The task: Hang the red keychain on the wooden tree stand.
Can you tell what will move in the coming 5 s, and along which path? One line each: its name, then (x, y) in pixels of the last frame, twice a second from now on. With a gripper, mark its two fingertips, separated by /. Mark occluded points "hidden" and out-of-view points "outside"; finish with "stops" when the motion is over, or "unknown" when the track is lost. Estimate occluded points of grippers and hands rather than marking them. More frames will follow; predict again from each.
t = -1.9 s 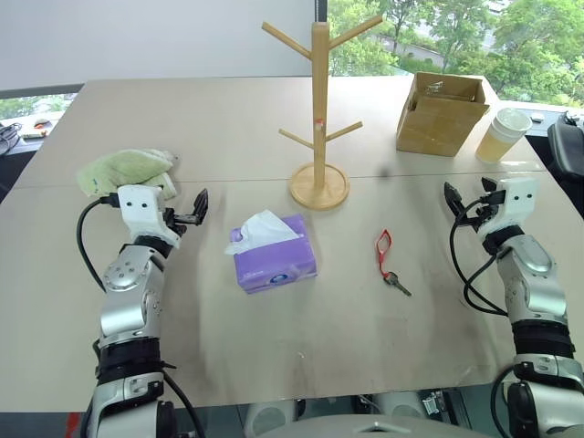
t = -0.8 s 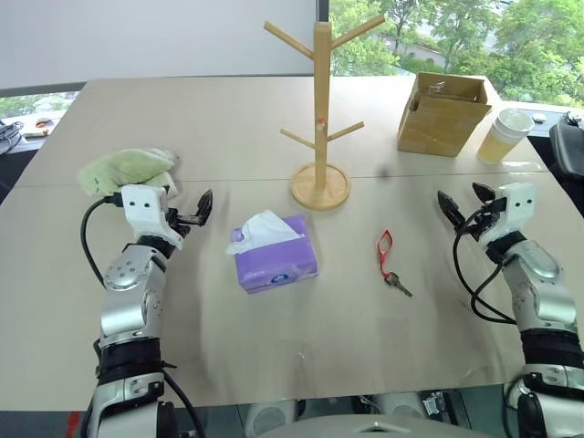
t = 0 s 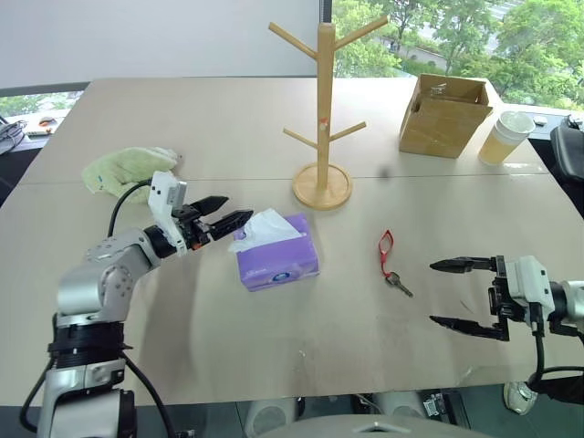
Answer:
purple tissue pack: (276, 251) (276, 251) (277, 252) (277, 252) (229, 168) (185, 125) (175, 128) (178, 134) stops
left gripper: (229, 198)/(254, 211) (239, 213)/(255, 226) (243, 235)/(261, 256) (248, 241)/(253, 244) (201, 174)/(205, 176) (162, 138)/(166, 139) (136, 120)/(163, 116) (173, 123)/(211, 129) (241, 155)/(271, 185) (273, 220)/(293, 269) (269, 240)/(287, 289)
right gripper: (429, 317)/(430, 266) (423, 312)/(425, 262) (421, 306)/(426, 257) (420, 302)/(426, 253) (416, 293)/(424, 240) (412, 281)/(422, 228) (408, 273)/(421, 221) (414, 255)/(431, 210) (420, 239)/(442, 206) (402, 250)/(430, 228) (372, 242)/(402, 225)

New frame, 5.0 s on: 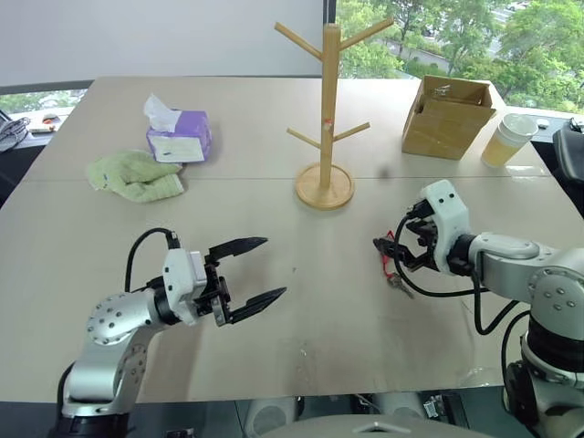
key on red loop: (391, 264) (391, 264) (388, 263) (384, 262) (377, 255) (370, 213) (354, 149) (333, 134) (330, 130) (334, 139) (332, 143)
left gripper: (268, 239)/(287, 288) (275, 249)/(293, 294) (273, 247)/(292, 293) (272, 246)/(290, 291) (270, 243)/(289, 287) (263, 226)/(286, 267) (259, 145)/(295, 182) (256, 148)/(292, 179) (255, 153)/(292, 183) stops
right gripper: (373, 241)/(403, 224) (362, 262)/(391, 234) (360, 265)/(388, 240) (357, 268)/(385, 247) (362, 259)/(377, 247) (373, 219)/(376, 216) (358, 153)/(360, 149) (329, 140)/(333, 136) (329, 131)/(333, 127) (323, 136)/(326, 131) (324, 143)/(328, 137)

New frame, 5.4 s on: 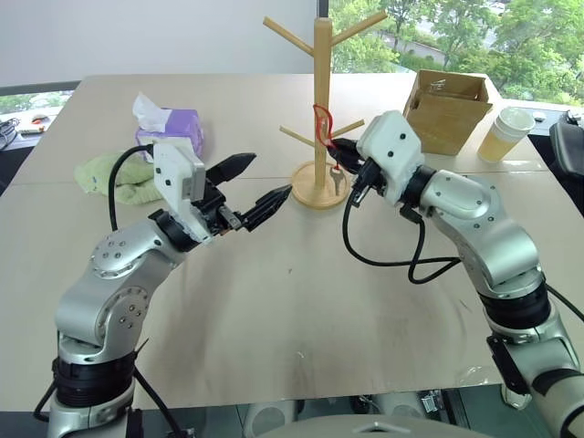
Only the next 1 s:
right gripper: (327, 148)/(330, 142) (327, 148)/(330, 142) (338, 168)/(359, 148)

